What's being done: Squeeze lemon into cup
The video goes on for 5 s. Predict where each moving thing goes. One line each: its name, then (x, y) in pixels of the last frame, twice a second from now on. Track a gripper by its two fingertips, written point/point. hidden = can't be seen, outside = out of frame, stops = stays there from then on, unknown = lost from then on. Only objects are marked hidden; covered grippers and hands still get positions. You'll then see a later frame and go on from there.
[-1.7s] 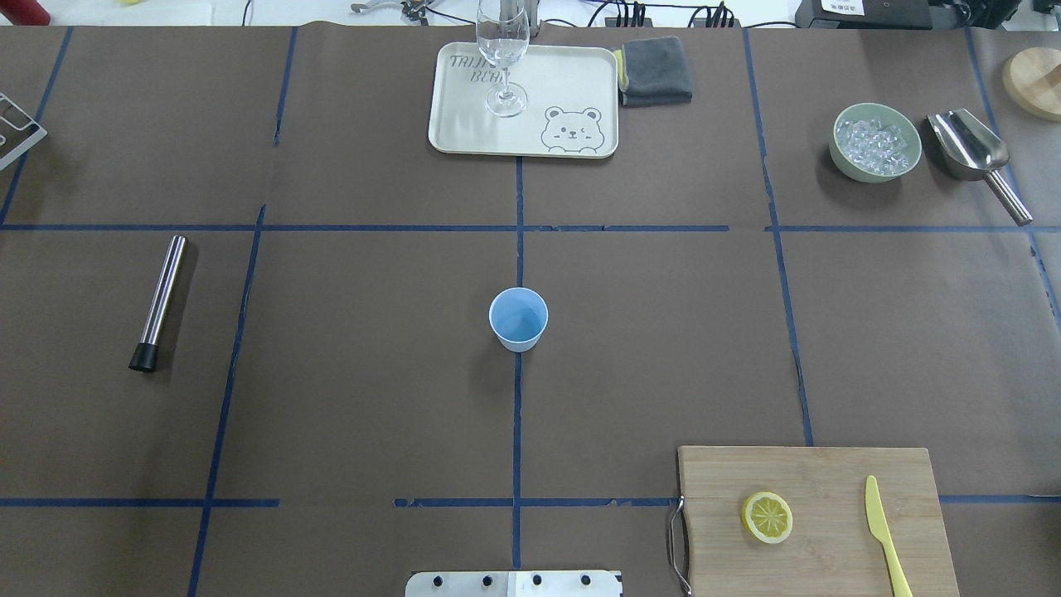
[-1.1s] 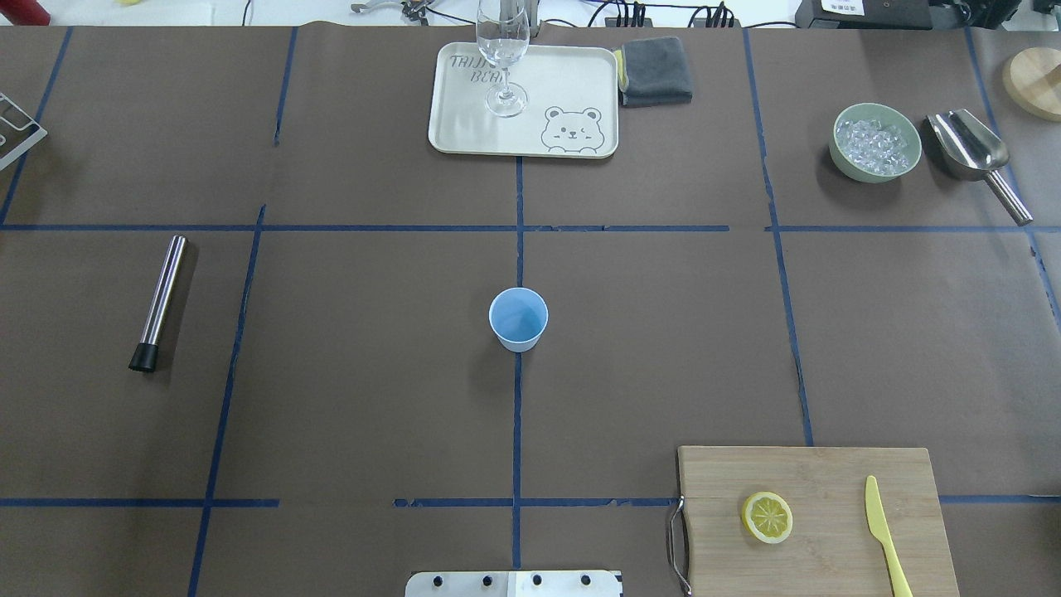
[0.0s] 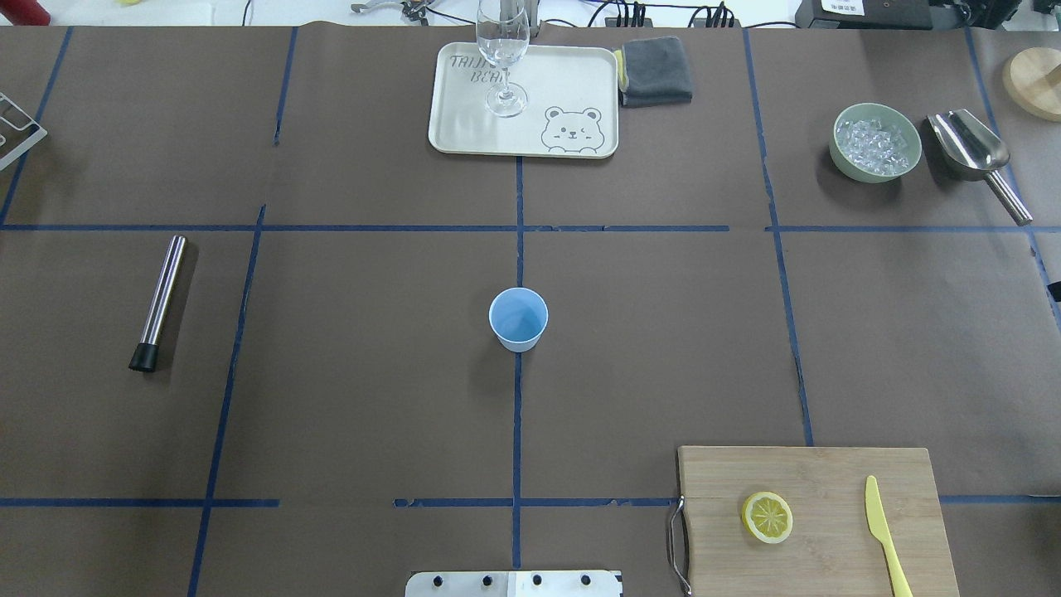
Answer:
lemon slice: (768, 517) (768, 517) (768, 517) (768, 517) (768, 517) (768, 517) (768, 517) (768, 517) (768, 516) (763, 507) (758, 496)
robot's right gripper: (1055, 294)/outside (924, 347)/(986, 331) (793, 437)/(862, 432) (729, 495)/(796, 492) (723, 506)/(789, 502) (726, 515)/(792, 510) (729, 516)/(794, 511) (737, 516)/(795, 511) (739, 515)/(791, 511) (740, 513)/(784, 510) (735, 500)/(781, 498)

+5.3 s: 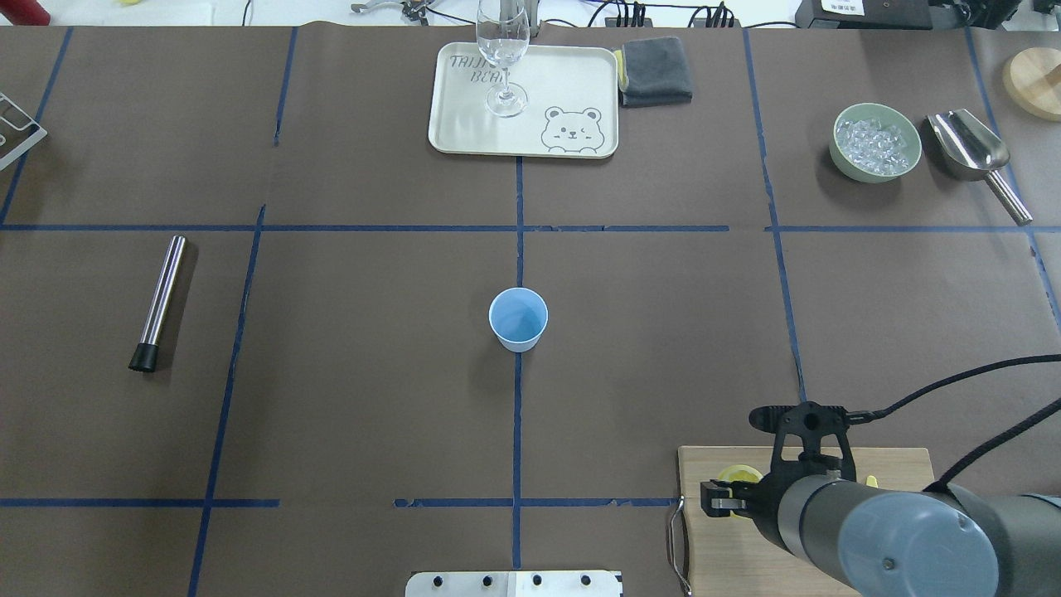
lemon slice: (741, 488) (636, 416) (539, 333) (506, 285) (509, 293) (512, 303) (515, 313) (517, 323) stops
robot's right gripper: (713, 489)/(761, 489) (611, 434)/(662, 438) (512, 320)/(561, 329) (483, 275)/(528, 282) (491, 285)/(534, 292) (504, 295)/(535, 300) (479, 298)/(545, 309) (511, 298)/(581, 304) (661, 226)/(732, 217) (924, 207)/(991, 181) outside

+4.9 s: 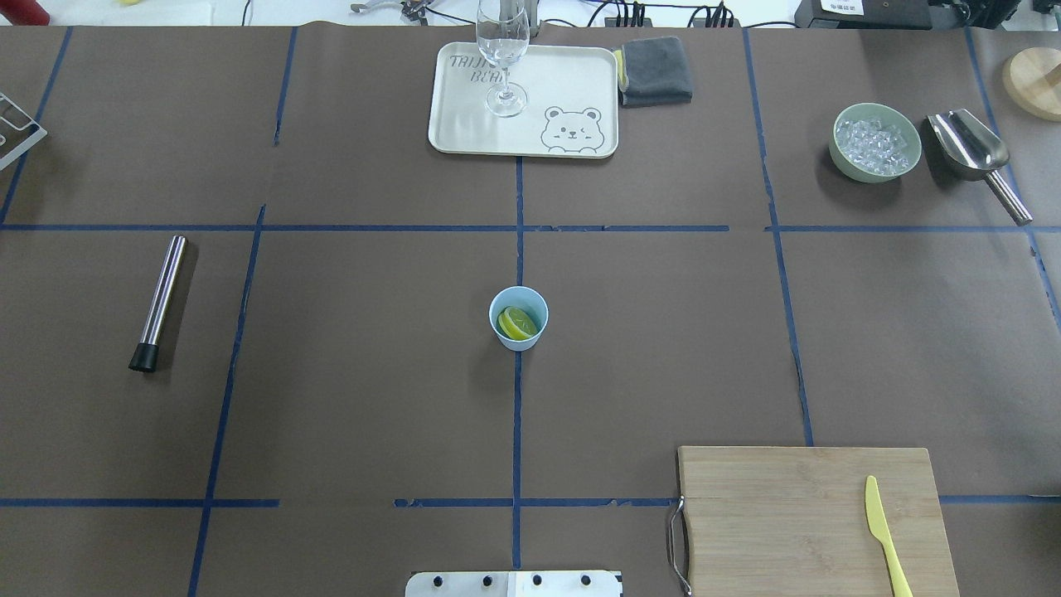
steel muddler with black tip: (159, 303) (159, 303) (159, 303) (159, 303) (159, 303) (159, 303) (159, 303) (159, 303) (159, 303) (158, 302) (191, 275)
robot's left gripper: outside (11, 193)/(71, 206) (143, 142)/(201, 162) (157, 146)/(210, 162) (156, 159)/(212, 178) (120, 218)/(178, 227) (136, 252)/(178, 257) (151, 268)/(191, 274) (155, 275)/(192, 280) (161, 274)/(185, 278) (173, 267)/(190, 270)

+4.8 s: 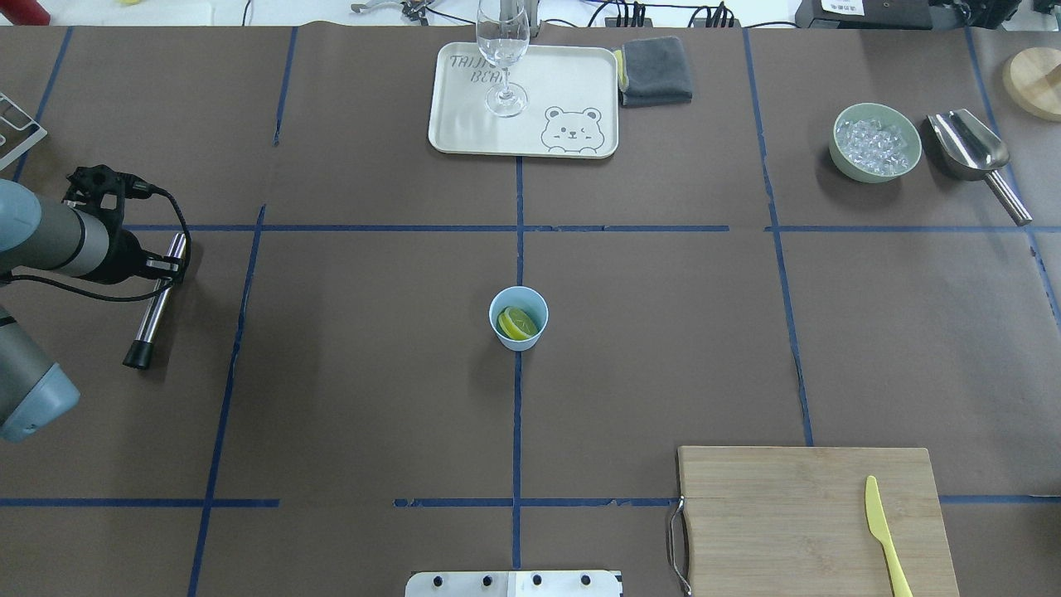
steel muddler with black tip: (157, 300) (227, 248) (296, 195) (387, 170) (496, 177) (515, 216) (518, 237) (521, 258) (526, 270) (539, 236) (523, 214)
robot's left gripper: (166, 273)/(183, 275) (197, 248)/(214, 252) (304, 169)/(318, 177) (388, 124)/(403, 135) (500, 140)/(514, 152) (517, 184)/(530, 198) (526, 221)/(538, 236) (522, 241)/(535, 255) (532, 244)/(545, 259) (544, 201)/(558, 217) (542, 179)/(559, 194)

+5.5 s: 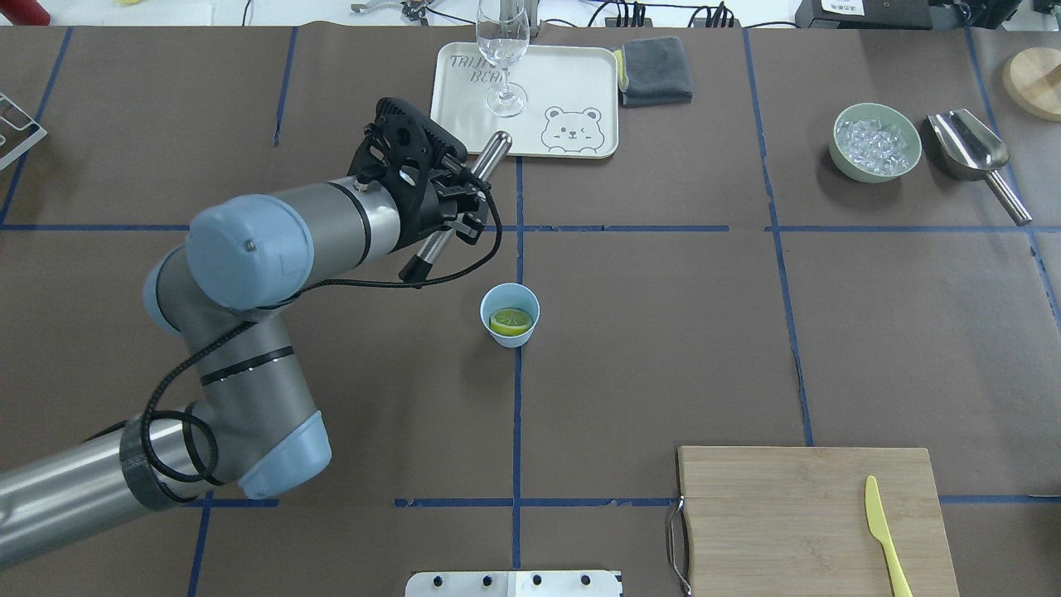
steel muddler with black tip: (456, 207) (361, 247) (265, 288) (210, 312) (198, 318) (186, 324) stops
robot's left gripper: (469, 175)/(485, 187) (344, 186)/(361, 197) (256, 254)/(276, 257) (194, 291)/(213, 294) (187, 300)/(205, 303) (153, 271)/(202, 285) (50, 196)/(109, 225) outside outside stops

